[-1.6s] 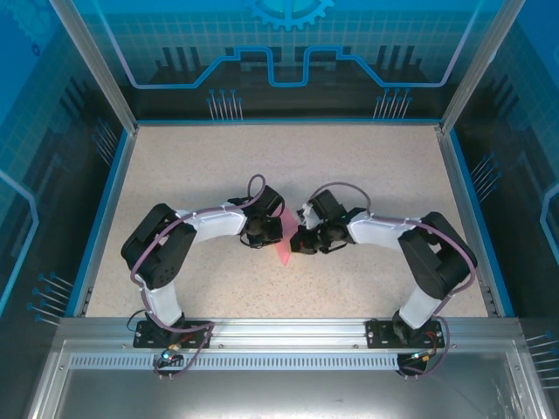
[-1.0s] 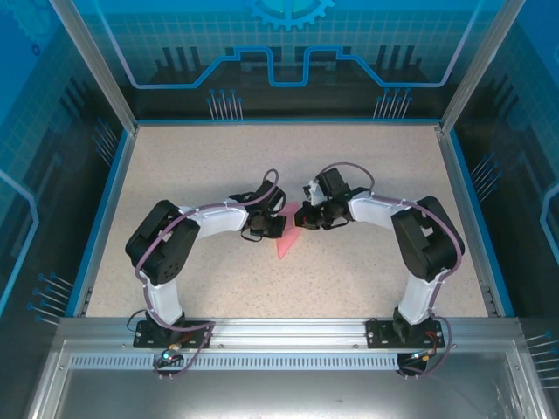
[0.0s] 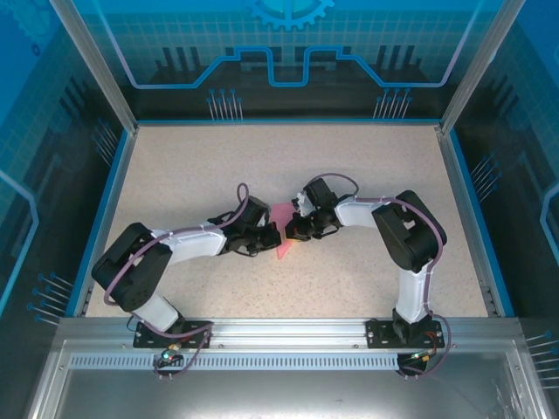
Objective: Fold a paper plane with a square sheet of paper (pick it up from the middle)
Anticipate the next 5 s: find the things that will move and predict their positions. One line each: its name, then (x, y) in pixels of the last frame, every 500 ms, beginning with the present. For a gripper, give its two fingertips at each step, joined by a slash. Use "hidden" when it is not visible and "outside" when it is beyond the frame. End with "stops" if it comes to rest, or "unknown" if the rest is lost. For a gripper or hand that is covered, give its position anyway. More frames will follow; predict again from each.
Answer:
robot's left gripper: (279, 241)/(279, 241) (282, 249)/(282, 249) (282, 252)/(282, 252) (282, 253)/(282, 253) (281, 253)/(281, 253) (280, 253)/(280, 253) (279, 253)/(279, 253) (278, 256)/(278, 256) (274, 258)/(274, 258) (279, 238)/(279, 238) (275, 239)/(275, 239)
robot's right gripper: (286, 238)/(286, 238) (285, 238)/(285, 238) (285, 239)/(285, 239) (286, 246)/(286, 246) (288, 247)/(288, 247) (312, 224)/(312, 224) (287, 242)/(287, 242) (287, 244)/(287, 244) (287, 242)/(287, 242) (301, 222)/(309, 225) (301, 229)/(308, 232)

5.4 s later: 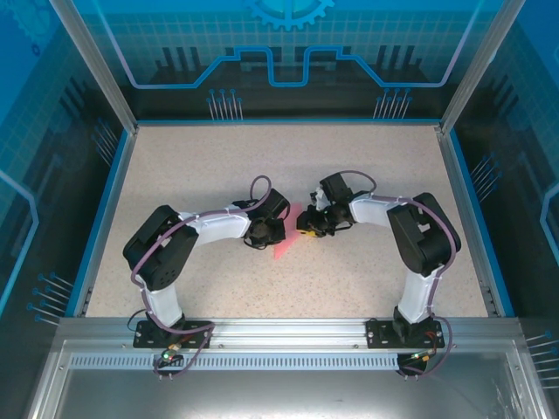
pink folded paper: (289, 226) (289, 224) (296, 209) (301, 222) (301, 222) (300, 224) (300, 225) stops
robot's left gripper: (275, 239)/(275, 239) (274, 239)/(274, 239) (253, 220)/(272, 214) (248, 227)/(273, 224) (272, 229)/(291, 239) (285, 230)/(296, 241) (289, 233)/(292, 237) (289, 236)/(291, 237) stops
robot's right gripper: (297, 229)/(302, 232) (293, 232)/(294, 233) (303, 215)/(303, 215) (297, 219)/(297, 219) (303, 222)/(303, 222) (301, 227)/(301, 227) (297, 227)/(302, 232) (298, 210)/(310, 221) (299, 219)/(310, 225) (298, 227)/(308, 231) (298, 227)/(308, 231)

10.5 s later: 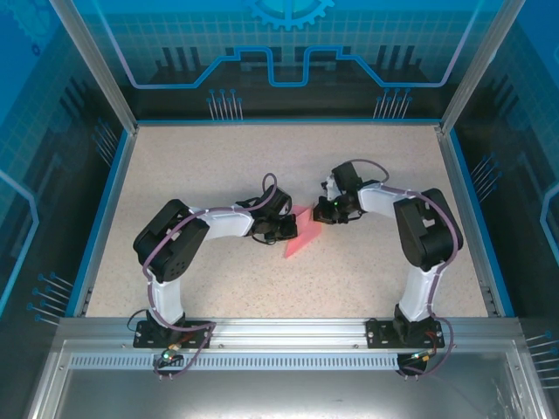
robot's left gripper: (293, 235)/(293, 235) (292, 236)/(292, 236) (292, 236)/(293, 236) (292, 235)/(292, 235) (290, 236)/(290, 236) (293, 232)/(296, 231) (293, 240)/(296, 238) (289, 246)/(292, 245) (289, 249)/(292, 248) (286, 251)/(289, 249) (287, 256)/(290, 255)
robot's right gripper: (314, 220)/(314, 220) (300, 225)/(300, 225) (322, 200)/(322, 200) (308, 204)/(308, 204) (299, 226)/(299, 226) stops

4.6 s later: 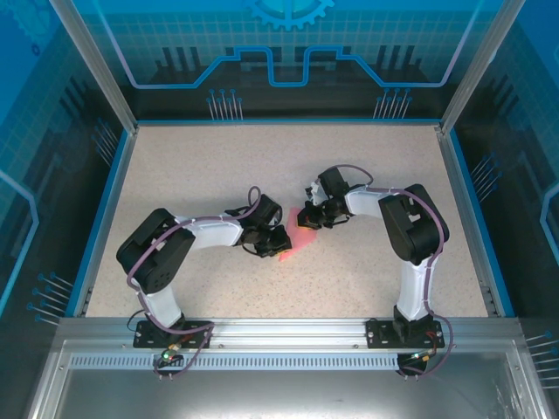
robot's left gripper: (286, 251)/(288, 250) (288, 258)/(291, 257) (288, 255)/(289, 254) (287, 254)/(287, 254) (284, 253)/(284, 253) (284, 254)/(284, 254) (281, 255)/(281, 255) (279, 258)/(279, 258) (286, 244)/(286, 244) (282, 253)/(282, 253) (282, 253)/(282, 253)
robot's right gripper: (298, 227)/(298, 227) (298, 227)/(298, 227) (298, 227)/(298, 227) (298, 227)/(298, 227) (298, 227)/(298, 227) (298, 227)/(298, 227) (298, 227)/(298, 227) (298, 227)/(298, 227) (298, 227)/(298, 227) (297, 226)/(297, 226) (290, 234)/(290, 234)

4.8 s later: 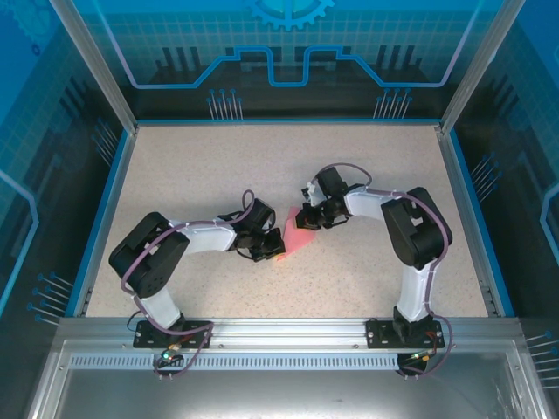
robot's right gripper: (296, 227)/(296, 227) (288, 242)/(288, 242) (288, 245)/(288, 245) (307, 215)/(307, 215) (300, 211)/(300, 211) (301, 224)/(301, 224) (328, 200)/(328, 200) (300, 215)/(302, 215) (286, 235)/(287, 235) stops

